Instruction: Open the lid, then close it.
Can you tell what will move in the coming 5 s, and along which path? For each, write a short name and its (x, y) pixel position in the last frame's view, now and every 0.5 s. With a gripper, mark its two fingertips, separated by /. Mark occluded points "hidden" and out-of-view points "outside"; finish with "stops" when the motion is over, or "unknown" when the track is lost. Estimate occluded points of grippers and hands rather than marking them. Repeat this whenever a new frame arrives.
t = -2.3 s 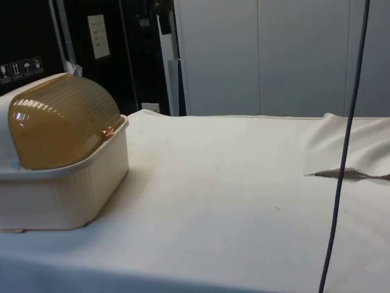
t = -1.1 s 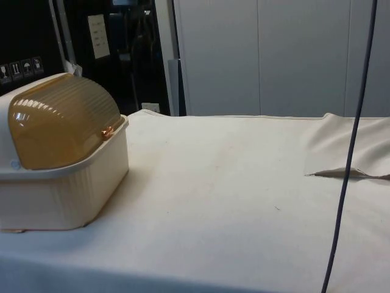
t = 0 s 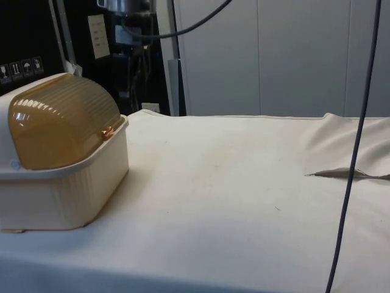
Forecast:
translucent amber box lid: (63, 121) (63, 121) (63, 121) (63, 121) (63, 121) (63, 121) (63, 121) (63, 121) (62, 121) (60, 119) (56, 116)
black robot gripper: (125, 110)/(141, 97) (126, 121)/(140, 106) (123, 128)/(136, 113) (118, 133)/(132, 118) (114, 137)/(128, 123) (118, 138)/(124, 132) (119, 136)/(121, 134) (114, 136)/(115, 134) (111, 139)/(113, 136) (108, 137)/(110, 134) (102, 127)/(104, 124)

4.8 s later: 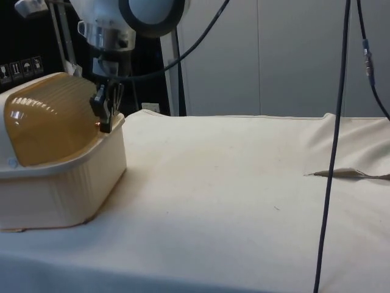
translucent amber box lid: (58, 118) (53, 114) (46, 112) (38, 111) (31, 111) stops
black robot gripper: (105, 132)/(107, 129) (97, 119)/(99, 117) (85, 105)/(87, 103) (68, 91)/(70, 89) (51, 76)/(54, 74) (39, 56)/(42, 55) (34, 39)/(37, 37) (31, 34)/(39, 30) (22, 32)/(42, 21) (16, 42)/(41, 31) (16, 58)/(37, 47)

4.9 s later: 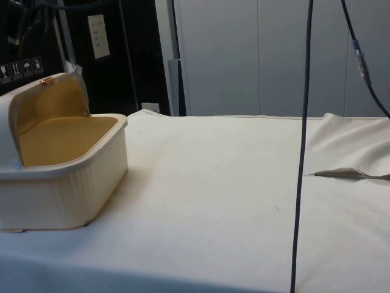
translucent amber box lid: (29, 112) (29, 112) (29, 112) (29, 112) (29, 112) (31, 111) (35, 110) (42, 110) (51, 113) (60, 120) (62, 121)
black robot gripper: (15, 56)/(38, 43) (19, 68)/(33, 60) (26, 70)/(28, 68) (27, 75)/(30, 73) (29, 80)/(31, 78) (35, 82)/(37, 80) (43, 84)/(46, 82) (56, 90)/(58, 88) (74, 97)/(77, 95) (90, 108)/(93, 106) (109, 118)/(112, 116)

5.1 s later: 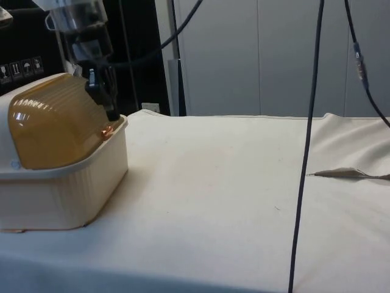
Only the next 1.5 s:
black robot gripper: (113, 120)/(116, 118) (127, 119)/(130, 117) (136, 118)/(138, 117) (140, 118)/(142, 117)

